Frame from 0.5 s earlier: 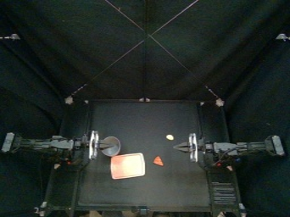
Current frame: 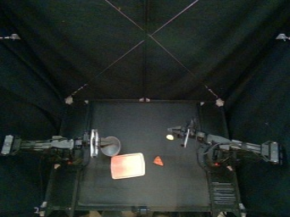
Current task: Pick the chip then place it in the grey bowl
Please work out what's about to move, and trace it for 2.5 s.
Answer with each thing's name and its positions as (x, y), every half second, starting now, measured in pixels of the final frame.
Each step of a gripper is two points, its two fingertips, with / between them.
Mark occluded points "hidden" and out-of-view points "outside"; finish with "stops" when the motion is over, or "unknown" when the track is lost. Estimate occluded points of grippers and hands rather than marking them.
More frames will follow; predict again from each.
right gripper: (168, 130)/(168, 129) (176, 130)/(175, 126) (174, 138)/(170, 135) (174, 138)/(169, 136) stops

